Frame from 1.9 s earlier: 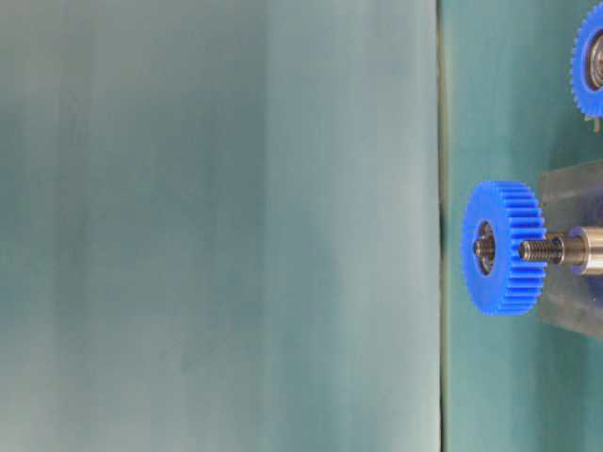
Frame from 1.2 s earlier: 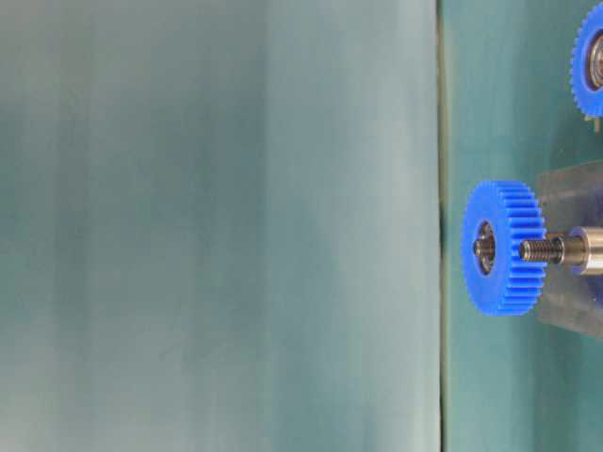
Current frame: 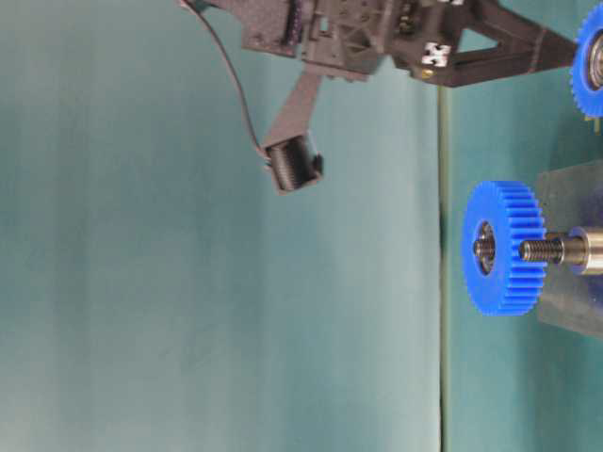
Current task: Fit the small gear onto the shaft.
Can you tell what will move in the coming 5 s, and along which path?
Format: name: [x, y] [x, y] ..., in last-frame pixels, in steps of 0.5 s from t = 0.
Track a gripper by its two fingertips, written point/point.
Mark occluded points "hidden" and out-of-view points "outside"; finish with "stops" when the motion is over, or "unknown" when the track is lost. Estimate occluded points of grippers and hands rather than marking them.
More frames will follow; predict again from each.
small blue gear: [598, 59] [598, 59] [598, 59] [541, 116] [472, 187] [513, 240] [525, 252] [531, 252] [553, 250] stops
black robot gripper: [577, 53]/[571, 53] [598, 54]/[593, 54] [601, 58]/[600, 58] [536, 114]/[532, 115] [455, 182]/[449, 184] [497, 237]/[492, 237] [509, 248]/[503, 248] [513, 248]/[507, 248] [512, 233]/[507, 228] [465, 176]/[469, 159] [518, 192]/[514, 191]

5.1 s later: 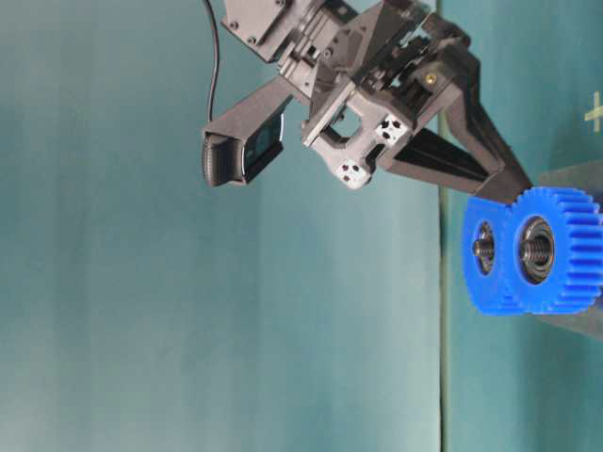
small blue gear: [553, 250] [553, 250] [553, 250] [559, 250] [564, 250] stops
black robot gripper: [529, 196]/[523, 198] [593, 167]/[587, 164] [452, 248]/[457, 239] [509, 253]/[512, 245] [519, 198]/[522, 192] [560, 172]/[562, 165] [601, 189]/[598, 186] [543, 71]/[546, 62] outside outside outside

